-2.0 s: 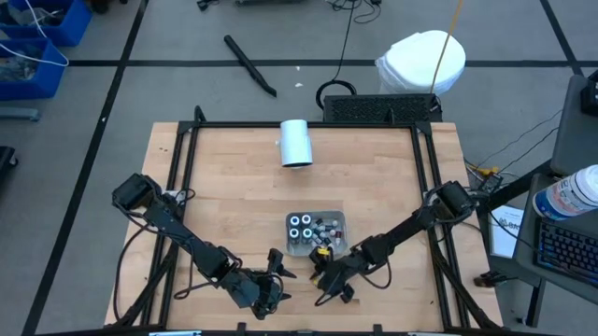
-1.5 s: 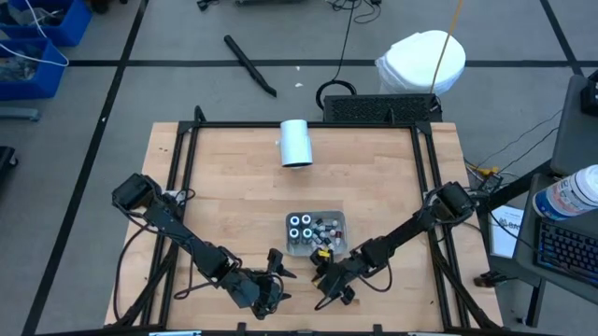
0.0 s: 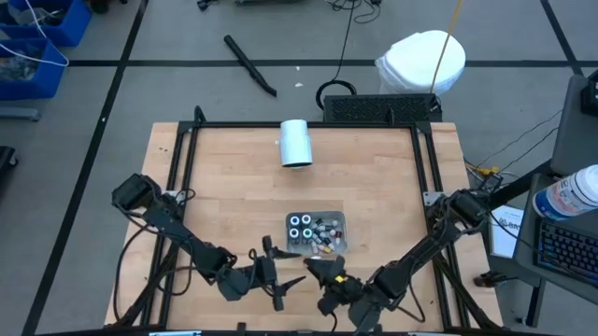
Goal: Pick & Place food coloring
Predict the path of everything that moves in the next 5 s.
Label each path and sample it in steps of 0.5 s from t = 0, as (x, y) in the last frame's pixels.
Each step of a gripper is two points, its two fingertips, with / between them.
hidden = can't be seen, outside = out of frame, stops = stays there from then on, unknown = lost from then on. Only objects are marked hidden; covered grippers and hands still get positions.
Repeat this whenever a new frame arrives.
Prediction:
red food coloring bottle with white cap: hidden hidden hidden hidden (303, 269) (298, 268) (293, 267) (295, 263) (295, 258) (296, 255) (297, 251)
robot's left gripper: (303, 255)/(307, 276) (310, 250)/(314, 271) (311, 255)/(313, 268) (311, 261)/(312, 268) (309, 264)/(309, 270) (306, 266)/(306, 272) (297, 264)/(297, 268) (298, 260)/(298, 264) (299, 253)/(300, 257) (298, 252)/(299, 257) (300, 248)/(301, 252)
robot's right gripper: (305, 262)/(306, 260) (300, 267)/(300, 265) (299, 265)/(299, 263) (299, 266)/(299, 263) (311, 277)/(312, 273) (336, 282)/(337, 272) (331, 259)/(329, 252) (314, 258)/(311, 250) (304, 254)/(302, 246) (297, 256)/(294, 247) (296, 257)/(293, 248)

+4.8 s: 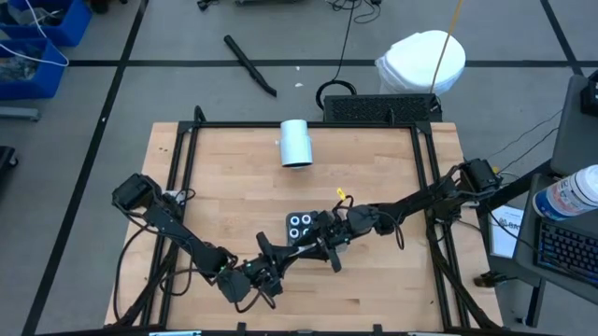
red food coloring bottle with white cap: (296, 252) (298, 250) (299, 254) (301, 261) (308, 271) (306, 279) stops
robot's left gripper: (300, 248)/(301, 252) (300, 246)/(301, 250) (300, 245)/(301, 251) (276, 247)/(281, 257) (266, 255)/(269, 260) (284, 267)/(284, 268) (284, 264)/(284, 265) (278, 265)/(278, 267) (271, 272)/(271, 274) stops
robot's right gripper: (296, 256)/(293, 247) (296, 256)/(293, 249) (295, 254)/(294, 250) (300, 261)/(299, 258) (312, 253)/(312, 252) (320, 250)/(320, 250) (323, 279)/(323, 279) (310, 294)/(310, 290) (307, 291)/(309, 279) (307, 280)/(309, 269) (309, 281)/(308, 270)

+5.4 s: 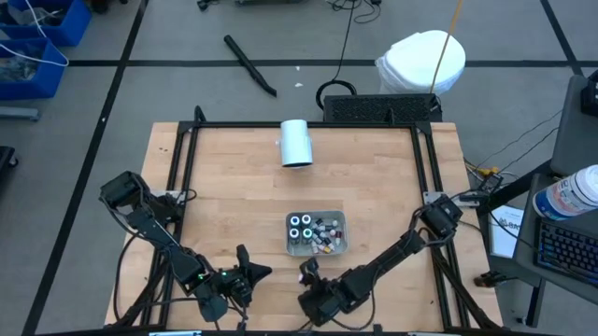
red food coloring bottle with white cap: (304, 277) (304, 277) hidden hidden hidden (320, 247) (323, 239) (320, 249) (322, 244) (323, 239) (313, 255)
robot's left gripper: (273, 270)/(273, 270) (273, 269)/(273, 272) (273, 269)/(273, 273) (273, 269)/(273, 273) (272, 270)/(272, 274) (272, 270)/(272, 274) (272, 270)/(272, 274) (272, 270)/(272, 274) (271, 271)/(270, 274) (267, 275)/(267, 278) (263, 280)/(262, 283)
robot's right gripper: (304, 288)/(300, 278) (306, 279)/(302, 270) (309, 280)/(304, 271) (301, 287)/(299, 284) (293, 289)/(291, 285) (316, 249)/(315, 244) (319, 238)/(321, 235) (315, 253)/(317, 249) (317, 250)/(318, 246) (318, 226)/(321, 224) (310, 251)/(313, 249)

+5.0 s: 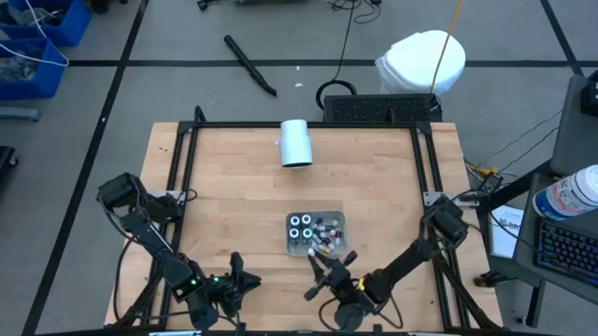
red food coloring bottle with white cap: (313, 255) (311, 254) (318, 246) (317, 242) (322, 243) (325, 237) (329, 256) (327, 260) (323, 259) (321, 264) (320, 267)
robot's left gripper: (263, 280)/(262, 283) (260, 283)/(259, 287) (260, 283)/(260, 287) (260, 283)/(260, 287) (260, 283)/(260, 287) (261, 284)/(260, 288) (277, 288)/(275, 290) (303, 281)/(294, 285) (320, 272)/(310, 273) (320, 269)/(311, 270) (322, 263)/(314, 265)
robot's right gripper: (310, 251)/(313, 249) (308, 250)/(311, 248) (316, 243)/(319, 240) (314, 237)/(317, 235) (321, 239)/(323, 236) (324, 236)/(325, 233) (325, 255)/(325, 251) (326, 268)/(326, 264) (318, 262)/(318, 258) (315, 271)/(314, 267) (314, 270)/(314, 266)

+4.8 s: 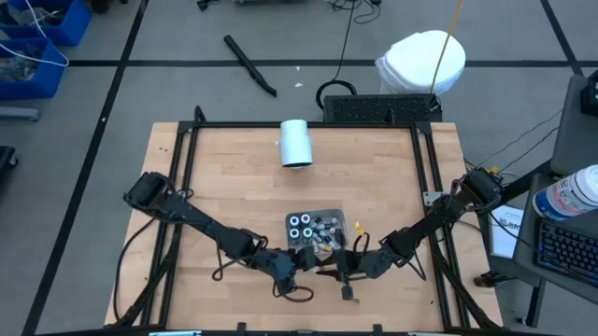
robot's left gripper: (322, 263)/(314, 264) (322, 264)/(313, 265) (318, 264)/(316, 264) (319, 263)/(316, 264) (320, 261)/(318, 262) (319, 260)/(319, 260) (317, 260)/(316, 260) (293, 263)/(293, 263) (262, 274)/(262, 275) (256, 282)/(255, 283) (255, 283)/(255, 284)
robot's right gripper: (315, 271)/(314, 267) (314, 269)/(314, 265) (313, 267)/(313, 263) (313, 268)/(313, 263) (313, 266)/(313, 257) (313, 261)/(314, 250) (317, 240)/(317, 240) (310, 273)/(310, 271) (314, 279)/(314, 271) (318, 274)/(318, 268) (316, 261)/(317, 255)

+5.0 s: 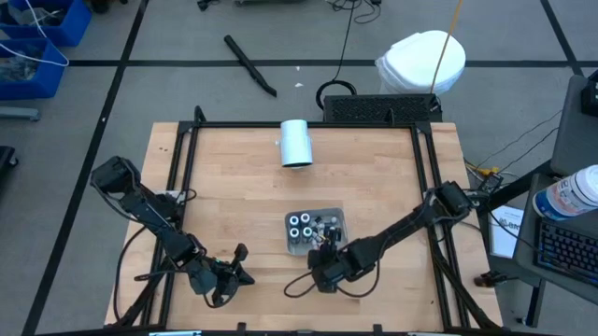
red food coloring bottle with white cap: hidden hidden hidden hidden hidden hidden (295, 276) (294, 283) (293, 289) stops
robot's left gripper: (255, 283)/(255, 284) (256, 282)/(255, 284) (256, 282)/(255, 284) (256, 282)/(255, 284) (256, 282)/(255, 284) (256, 282)/(255, 284) (259, 287)/(258, 290) (280, 292)/(272, 295) (299, 289)/(292, 290) stops
robot's right gripper: (316, 261)/(317, 255) (316, 255)/(316, 249) (314, 265)/(314, 254) (322, 267)/(323, 255) (320, 268)/(320, 257) (316, 267)/(316, 263) (305, 273)/(305, 270) (296, 288)/(296, 285) stops

